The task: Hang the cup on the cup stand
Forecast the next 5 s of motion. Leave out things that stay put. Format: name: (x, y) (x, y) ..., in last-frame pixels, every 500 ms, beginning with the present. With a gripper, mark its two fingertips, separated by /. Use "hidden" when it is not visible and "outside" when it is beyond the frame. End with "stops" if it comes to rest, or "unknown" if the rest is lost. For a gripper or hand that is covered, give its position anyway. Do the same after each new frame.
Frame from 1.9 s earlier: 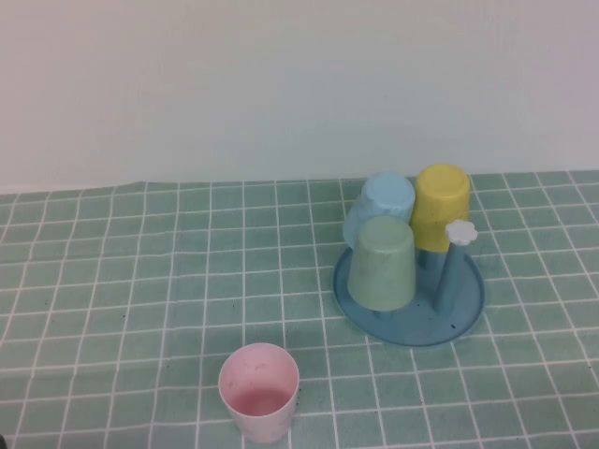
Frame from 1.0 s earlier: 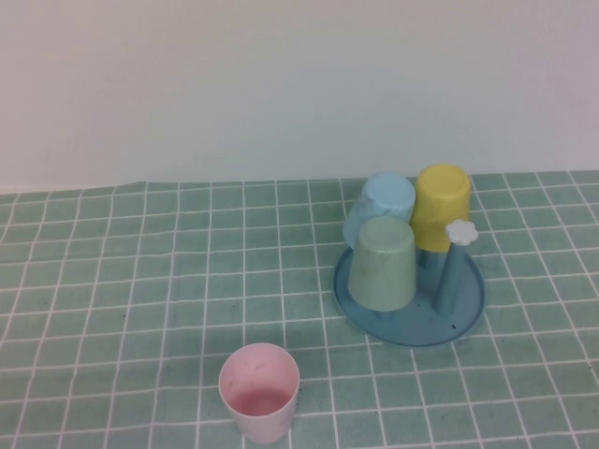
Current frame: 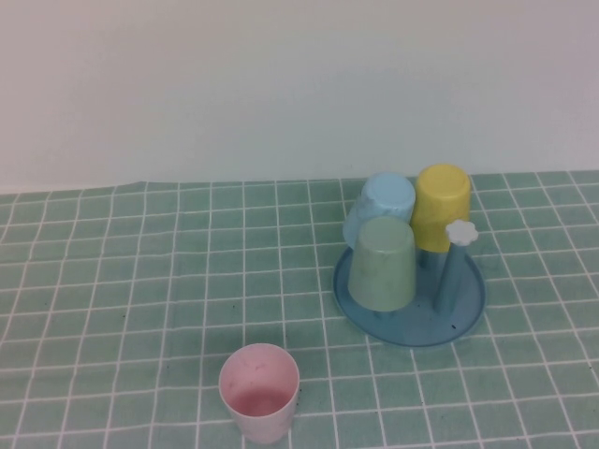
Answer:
pink plastic cup: (259, 392) (259, 392) (259, 392) (259, 392) (259, 392) (259, 392) (259, 390) (264, 383) (299, 373) (322, 368) (328, 369)
robot's left gripper: outside (102, 317)/(102, 317) (180, 335)/(180, 335) (194, 353)/(194, 353) (220, 342)/(227, 347) (216, 338)/(240, 354) (243, 361)/(263, 383) (253, 363)/(254, 364) (309, 348)/(309, 349) (314, 342)/(314, 342) (312, 334)/(312, 335)
robot's right gripper: outside outside (568, 376)/(568, 376) (538, 391)/(538, 391) (502, 421)/(502, 421) (499, 416)/(499, 416) (496, 414)/(496, 414) (489, 406)/(489, 406) (440, 439)/(440, 439) (389, 396)/(389, 396) (382, 417)/(376, 336)

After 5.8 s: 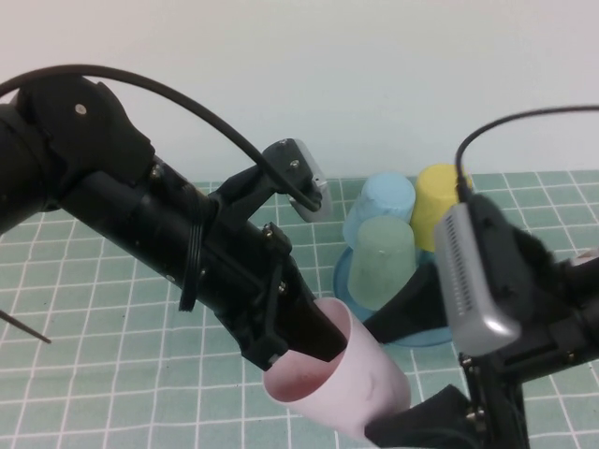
pink plastic cup: (337, 370) (339, 374) (341, 378) (347, 378) (347, 374) (349, 374) (357, 366) (357, 343) (339, 301) (321, 260) (340, 246)
robot's left gripper: (337, 347)/(337, 348) (338, 347)/(339, 349) (314, 342)/(325, 364) (304, 316)/(318, 353) (334, 378)/(348, 420) (345, 388)/(359, 425) (380, 401)/(381, 405) (378, 392)/(379, 395) (344, 339)/(344, 341) (336, 297)/(337, 299) (296, 248)/(297, 249)
robot's right gripper: (371, 438)/(364, 346) (344, 443)/(340, 371) outside/(348, 388) (358, 446)/(358, 387) (355, 443)/(356, 384) (354, 447)/(352, 388) (355, 440)/(354, 382) outside/(360, 381) (412, 411)/(414, 360) (440, 374)/(449, 339) (468, 237)/(476, 294)

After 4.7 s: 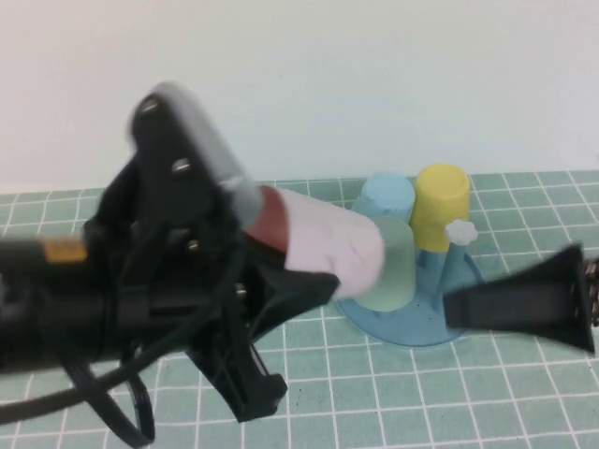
pink plastic cup: (314, 243) (357, 247) (400, 251) (440, 254) (462, 254) (485, 253) (486, 210) (481, 206) (491, 175) (500, 157) (501, 176)
robot's left gripper: (322, 284)/(323, 286) (311, 265)/(312, 266) (408, 304)/(410, 306) (483, 306)/(484, 307) (515, 302)/(516, 304) (521, 311)/(522, 312) (518, 259)/(520, 261) (515, 261)/(521, 268) (447, 243)/(487, 279) (373, 202)/(415, 238) (328, 169)/(329, 170)
robot's right gripper: (448, 300)/(464, 302) (471, 229)/(476, 295) (481, 213)/(479, 296) (487, 216)/(485, 289) (490, 208)/(490, 276) (492, 214)/(496, 280) (480, 151)/(475, 235) (476, 154)/(476, 220) (474, 142)/(482, 185) (497, 108)/(533, 105) (471, 168)/(509, 135)

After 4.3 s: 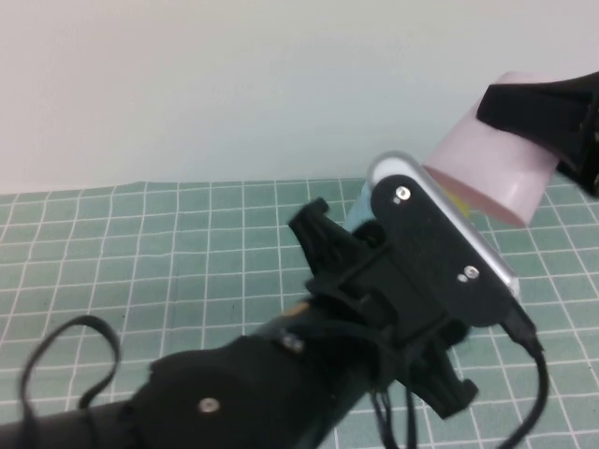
pink plastic cup: (500, 150) (500, 168) (490, 189) (471, 211) (460, 237) (451, 259) stops
robot's left gripper: (414, 241)/(452, 279) (335, 171)/(345, 180) (313, 166)/(313, 166) (304, 164)/(304, 164) (298, 162)/(298, 163) (356, 170)/(356, 170) (438, 277)/(438, 277) (447, 283)/(447, 283) (453, 287)/(453, 287) (328, 215)/(329, 215) (136, 35)/(136, 35)
robot's right gripper: (487, 106)/(508, 130) (486, 140)/(528, 109) (456, 195)/(489, 162) (438, 216)/(467, 185) (429, 207)/(465, 169) (508, 96)/(511, 93) outside outside outside outside outside

